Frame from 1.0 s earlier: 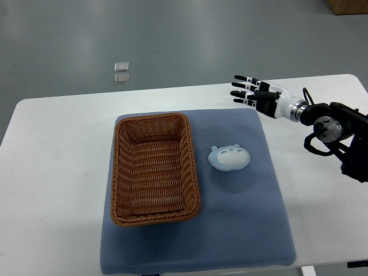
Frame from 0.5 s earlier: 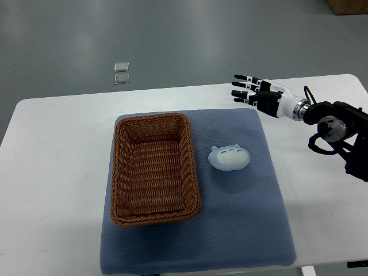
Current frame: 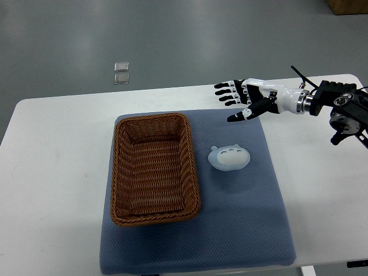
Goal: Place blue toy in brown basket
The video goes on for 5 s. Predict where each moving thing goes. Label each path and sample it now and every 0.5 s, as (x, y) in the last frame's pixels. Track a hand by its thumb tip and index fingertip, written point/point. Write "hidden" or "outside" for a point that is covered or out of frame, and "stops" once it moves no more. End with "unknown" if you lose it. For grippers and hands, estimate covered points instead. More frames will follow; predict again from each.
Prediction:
blue plush toy: (229, 158) (229, 158) (229, 158) (229, 158) (229, 156) (229, 146) (199, 129) (162, 145) (154, 160) (148, 174) (150, 179)
five-fingered robot hand: (228, 120)/(214, 87) (240, 157)/(210, 127) (240, 167)/(210, 137) (238, 171)/(211, 144) (235, 167)/(214, 146) (229, 150)/(219, 133) (200, 133)/(188, 116) (164, 148)/(149, 131) (161, 158)/(136, 128) (166, 141)/(145, 105) (211, 95)/(201, 69)

